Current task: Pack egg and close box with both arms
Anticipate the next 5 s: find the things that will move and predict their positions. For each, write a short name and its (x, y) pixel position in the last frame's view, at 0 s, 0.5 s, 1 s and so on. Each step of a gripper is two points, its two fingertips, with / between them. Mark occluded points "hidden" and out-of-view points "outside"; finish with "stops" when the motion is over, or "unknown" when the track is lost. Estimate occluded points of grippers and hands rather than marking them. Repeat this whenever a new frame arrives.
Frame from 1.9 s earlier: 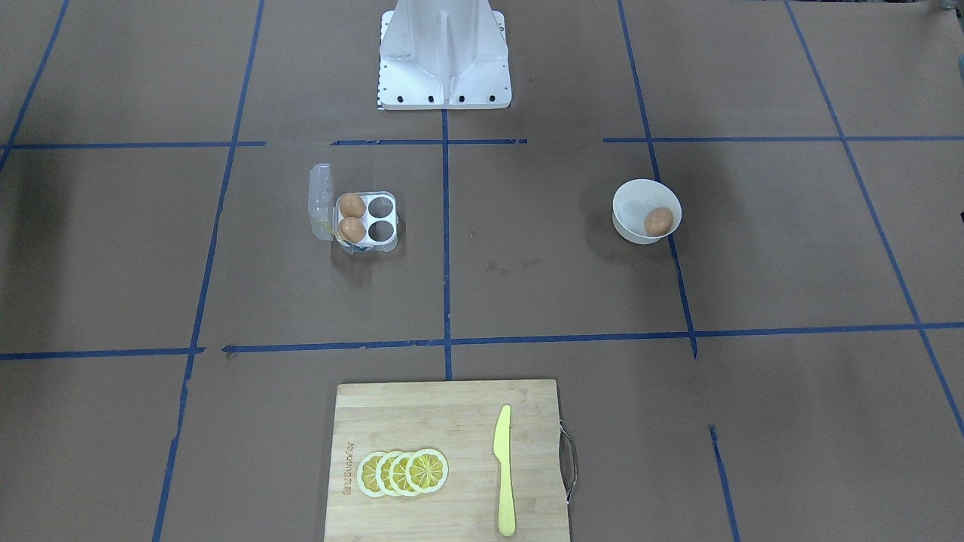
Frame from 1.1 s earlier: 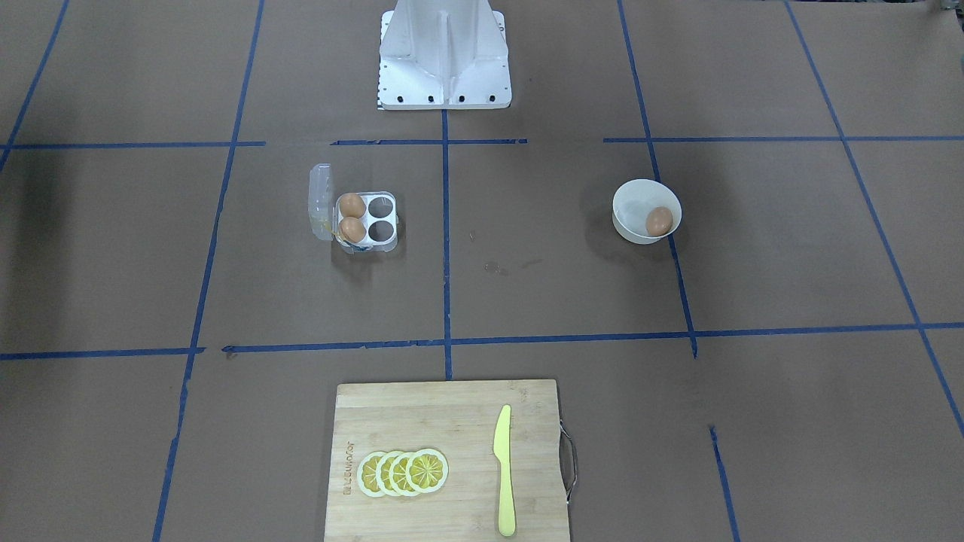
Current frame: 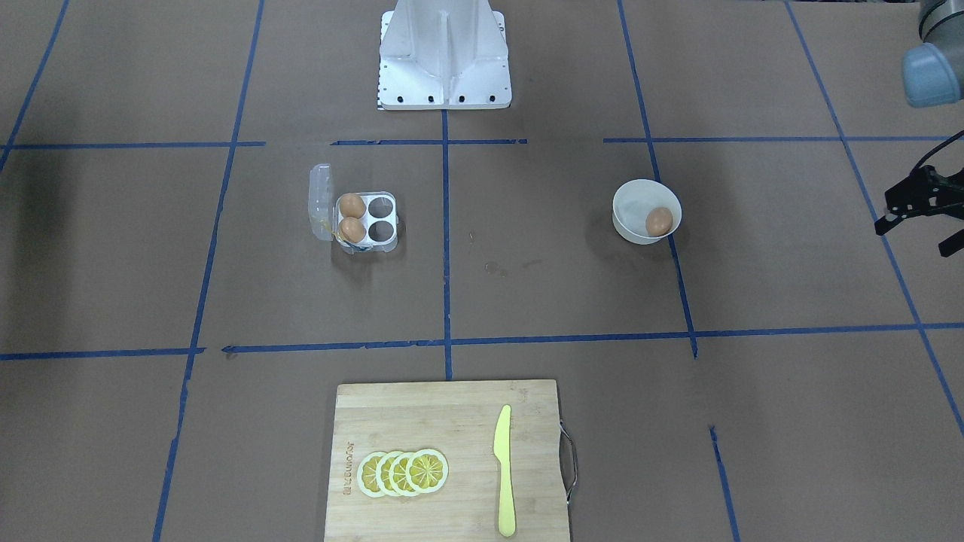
robot's left gripper: (937, 254)/(877, 233) (834, 264)/(773, 244) (725, 248)/(673, 224) (700, 225)/(655, 206) (676, 210)/(637, 195) (671, 210)/(635, 197) (673, 215)/(637, 202) (672, 215)/(638, 203) (668, 216)/(636, 204) stops

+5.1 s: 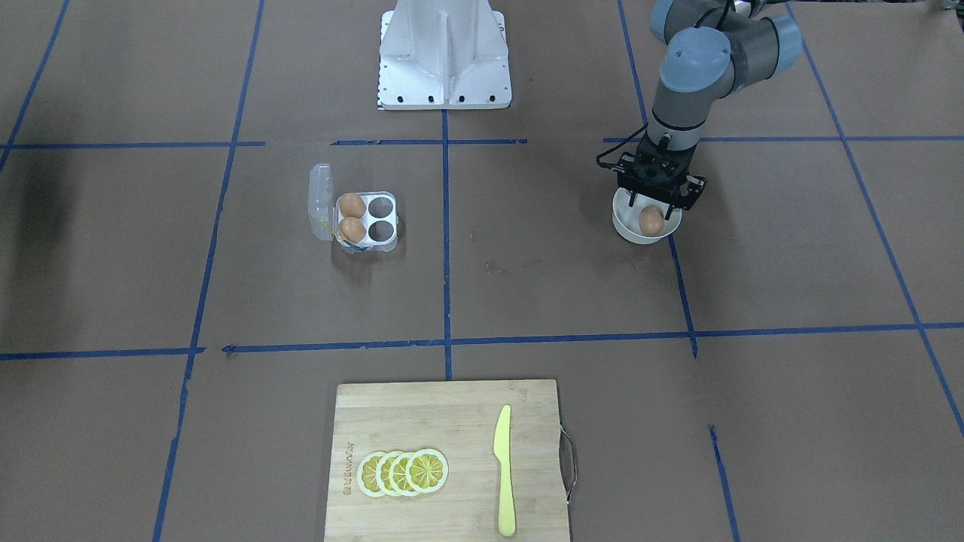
brown egg: (651, 220) (651, 220) (651, 221) (651, 221) (659, 223) (590, 218) (508, 212) (426, 206) (398, 203) (382, 200) (368, 197)
robot's left gripper: (665, 218)/(633, 206) (668, 220)/(634, 207) (665, 222)/(636, 211) (663, 222)/(640, 214) (678, 223)/(652, 215) (623, 231)/(597, 222) (524, 224)/(501, 209) (439, 211)/(420, 193) (389, 211)/(372, 192) (382, 206)/(366, 188) (383, 204)/(368, 186)

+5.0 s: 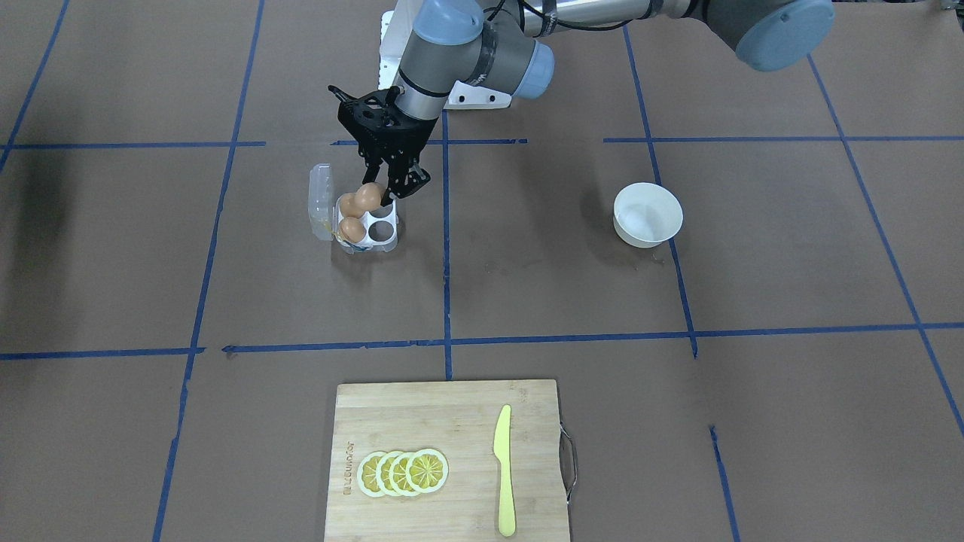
robot's left gripper: (383, 204)/(368, 186) (384, 206)/(368, 187) (395, 209)/(362, 173) (421, 217)/(386, 181) (537, 263)/(489, 233) (678, 295)/(621, 268) (753, 300)/(693, 275) (754, 298)/(694, 273) (754, 299)/(694, 273) (830, 305)/(763, 281) outside/(911, 262)
robot's right gripper: outside outside outside outside (58, 255)/(1, 264) (204, 247)/(177, 250) (281, 230)/(281, 230) (328, 221)/(328, 221) (361, 202)/(361, 202) (287, 248)/(272, 248) (130, 288)/(75, 291)

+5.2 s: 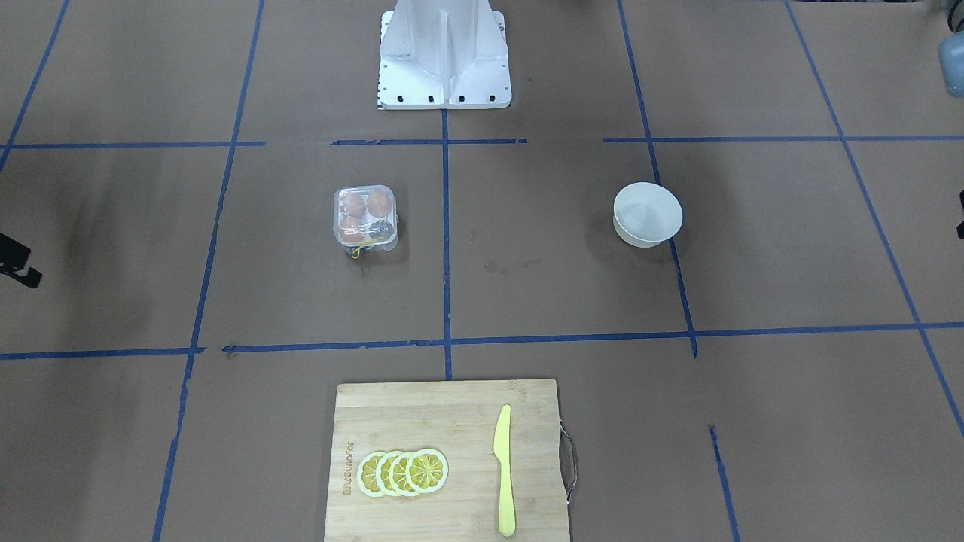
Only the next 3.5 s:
robot's left gripper: outside/(962, 238) outside outside outside outside outside outside outside
robot's right gripper: (40, 280)/outside outside outside outside outside outside outside outside

